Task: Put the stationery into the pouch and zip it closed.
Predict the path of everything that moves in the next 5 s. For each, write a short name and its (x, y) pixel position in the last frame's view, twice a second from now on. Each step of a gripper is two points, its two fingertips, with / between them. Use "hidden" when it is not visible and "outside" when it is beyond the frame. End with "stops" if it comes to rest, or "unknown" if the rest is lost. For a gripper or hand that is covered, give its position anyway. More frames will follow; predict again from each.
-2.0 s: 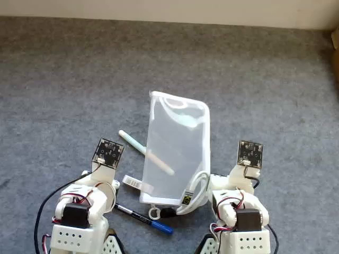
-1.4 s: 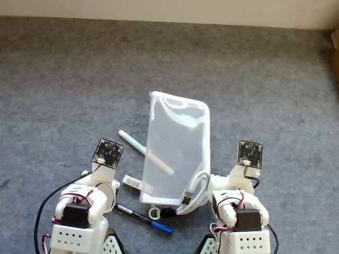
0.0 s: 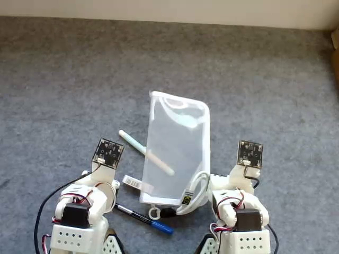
translucent white zipper pouch: (176, 150) (176, 150) (176, 150) (176, 150) (176, 150) (176, 150) (176, 150) (175, 149) (169, 146) (161, 144) (159, 144)
cream pen: (189, 182) (189, 182) (189, 182) (189, 182) (189, 182) (189, 182) (190, 182) (190, 181) (188, 177) stops
right gripper: (233, 172)/(237, 173) (233, 172)/(237, 173) (233, 172)/(237, 173) (222, 172)/(231, 170) (217, 166)/(227, 163) (216, 164)/(225, 161) (207, 161)/(215, 157) (194, 154)/(202, 149) (188, 140)/(196, 136) (184, 125)/(192, 122) (180, 150)/(188, 144)

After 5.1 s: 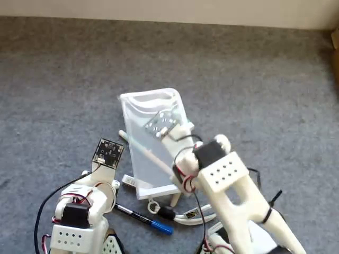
translucent white zipper pouch: (159, 144) (159, 144) (159, 144) (159, 144) (159, 144) (157, 140) (155, 136) (152, 128) (149, 121) stops
cream pen: (187, 175) (187, 175) (187, 175) (190, 172) (190, 171) (192, 169) stops
left gripper: (105, 167)/(110, 168) (105, 167)/(110, 168) (105, 167)/(110, 168) (105, 167)/(110, 168) (105, 167)/(110, 168) (105, 167)/(110, 168) (105, 167)/(110, 168) (105, 167)/(110, 168) (105, 167)/(110, 168) (95, 155)/(101, 156) (84, 149)/(110, 149)
right gripper: (180, 157)/(187, 151) (168, 196)/(174, 188) (160, 210)/(166, 201) (163, 208)/(169, 199) (166, 205)/(169, 201) (167, 198)/(170, 194) (165, 189)/(169, 185) (155, 176)/(159, 172) (146, 164)/(150, 161) stops

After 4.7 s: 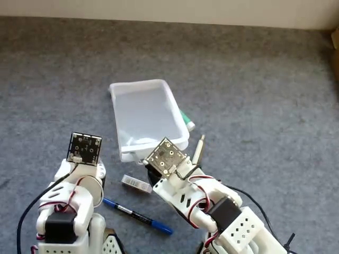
translucent white zipper pouch: (148, 120) (148, 120) (149, 120) (149, 120) (146, 118) (141, 117) (139, 117) (130, 116) (131, 116) (133, 115) (139, 110)
left gripper: (89, 148)/(96, 149) (81, 150)/(119, 150) (89, 150)/(127, 153) (97, 149)/(133, 156) (99, 146)/(125, 154) (99, 146)/(110, 148) (99, 146)/(104, 147) (92, 145)/(96, 146) (92, 145)/(96, 146) (91, 145)/(100, 145) (89, 142)/(113, 141)
right gripper: (146, 165)/(150, 161) (146, 164)/(150, 160) (147, 165)/(151, 162) (147, 166)/(151, 162) (147, 166)/(151, 162) (147, 166)/(151, 162) (153, 160)/(157, 156) (164, 153)/(169, 149) (173, 149)/(178, 146) (180, 147)/(186, 144) (179, 150)/(185, 147)

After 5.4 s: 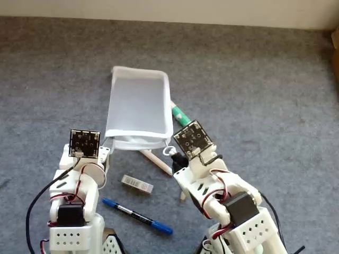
translucent white zipper pouch: (140, 108) (135, 111) (124, 121) (120, 123) (120, 119) (120, 115) (117, 114) stops
left gripper: (90, 137)/(111, 137) (100, 138)/(105, 139) (88, 140)/(94, 141) (84, 135)/(89, 136) (84, 125)/(89, 126) (85, 115)/(89, 115) (86, 113)/(90, 114) stops
right gripper: (172, 156)/(177, 152) (172, 156)/(177, 152) (184, 149)/(196, 144) (190, 146)/(205, 140) (191, 144)/(207, 139) (193, 143)/(208, 138) (193, 142)/(209, 138) (193, 142)/(209, 138) (172, 156)/(193, 139) (147, 174)/(173, 140) (126, 176)/(152, 141)

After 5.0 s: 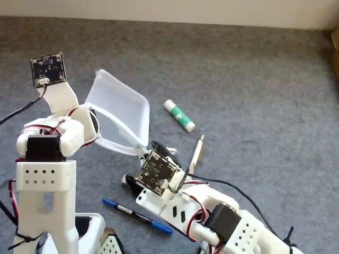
translucent white zipper pouch: (116, 114) (116, 115) (118, 115) (119, 115) (118, 109) (119, 102) (122, 105) (132, 106) (137, 105) (142, 104) (139, 105)
left gripper: (87, 114)/(91, 113) (87, 114)/(91, 113) (88, 115)/(92, 116) (88, 117)/(93, 118) (92, 116)/(97, 117) (101, 111)/(105, 111) (101, 105)/(105, 105) (113, 107)/(118, 108) (118, 108)/(122, 108) (122, 108)/(126, 109) (120, 109)/(124, 111)
right gripper: (126, 176)/(152, 141) (131, 164)/(145, 148) (136, 166)/(146, 154) (141, 167)/(148, 160) (145, 167)/(152, 158) (140, 170)/(154, 153) (125, 160)/(151, 133) (123, 159)/(149, 132) (128, 159)/(154, 134) (138, 153)/(158, 134) (146, 149)/(157, 137)

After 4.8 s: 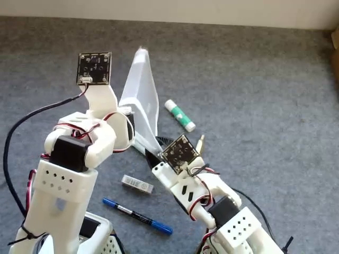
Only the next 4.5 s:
translucent white zipper pouch: (140, 104) (137, 106) (135, 108) (134, 110) (133, 112) (134, 116) (136, 122) (138, 128) (134, 125) (125, 116)
left gripper: (122, 108)/(127, 110) (117, 110)/(121, 113) (112, 112)/(116, 115) (111, 113)/(115, 116) (114, 112)/(117, 116) (113, 114)/(116, 117) (109, 118)/(112, 121) (105, 122)/(109, 124) (98, 120)/(102, 121) (88, 114)/(92, 115)
right gripper: (145, 149)/(156, 137) (148, 149)/(158, 137) (151, 150)/(160, 137) (151, 152)/(159, 139) (149, 155)/(155, 142) (154, 156)/(161, 144) (164, 154)/(173, 144) (174, 153)/(184, 144) (183, 148)/(195, 141) (190, 140)/(205, 135)

